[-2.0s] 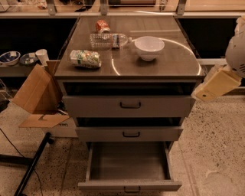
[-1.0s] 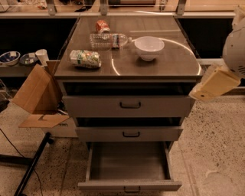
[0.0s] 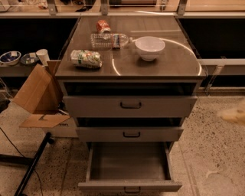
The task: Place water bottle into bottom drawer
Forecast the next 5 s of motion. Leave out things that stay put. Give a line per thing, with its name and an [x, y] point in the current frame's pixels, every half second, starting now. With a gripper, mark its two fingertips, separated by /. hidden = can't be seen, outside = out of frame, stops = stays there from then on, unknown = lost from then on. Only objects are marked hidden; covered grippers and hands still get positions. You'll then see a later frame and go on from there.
robot gripper with yellow fingers: [222, 117]/[219, 114] [232, 123]/[230, 120] [236, 125]/[234, 122] [236, 125]/[234, 122] [236, 125]/[234, 122] [236, 125]/[234, 122] outside outside outside [240, 50]/[238, 47] [229, 45]/[227, 43]

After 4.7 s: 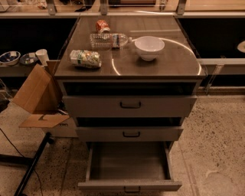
robot gripper with yellow fingers: [240, 50]/[238, 47] [224, 43]/[221, 41] [208, 37]/[204, 35] [191, 30]/[186, 29] [171, 24]/[167, 22] [153, 20]/[150, 18] [142, 23]/[139, 22] [136, 27]/[133, 26] [136, 29]/[133, 27] [125, 31]/[122, 29] [113, 34]/[111, 31]

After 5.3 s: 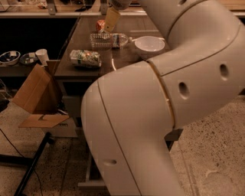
robot gripper with yellow fingers: [106, 35]/[104, 33] [101, 39]/[100, 35] [99, 43]/[99, 37] [100, 46]/[101, 37] [102, 47]/[103, 38] [103, 50]/[105, 38] [104, 52]/[106, 38] [105, 50]/[107, 38] [108, 46]/[108, 38] [109, 46]/[110, 38] [111, 46]/[111, 38]

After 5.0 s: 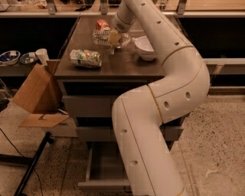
clear plastic water bottle: [113, 39] [115, 37] [116, 37] [111, 25] [107, 14] [103, 8] [104, 12] [107, 12] [111, 11] [115, 10] [124, 8]
robot gripper with yellow fingers: [111, 46]/[111, 38] [113, 44]/[113, 36] [115, 43]/[115, 35] [110, 32]/[110, 25] [105, 21]/[106, 14] [102, 16]/[103, 8] [101, 20]/[102, 12] [105, 20]/[105, 12] [109, 20]/[109, 11] [113, 20]/[113, 11] [121, 18]/[121, 9]

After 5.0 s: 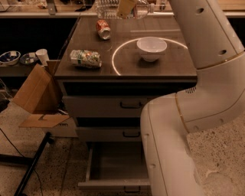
clear plastic water bottle: [124, 8] [134, 2] hidden hidden hidden hidden hidden hidden hidden [139, 4] [138, 7]
robot gripper with yellow fingers: [121, 18]/[121, 9] [132, 10]/[132, 2] outside outside outside outside outside outside outside [136, 14]/[135, 5] [135, 18]/[134, 8]

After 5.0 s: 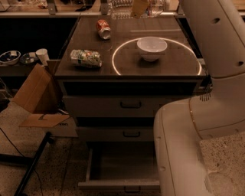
clear plastic water bottle: [138, 7] [135, 1] hidden hidden hidden [112, 0] [109, 2] [107, 4] stops
robot gripper with yellow fingers: [135, 18]/[134, 8] [132, 12]/[132, 3] outside outside outside [112, 7]/[111, 0] [108, 11]/[108, 3] [105, 14]/[105, 5] stops

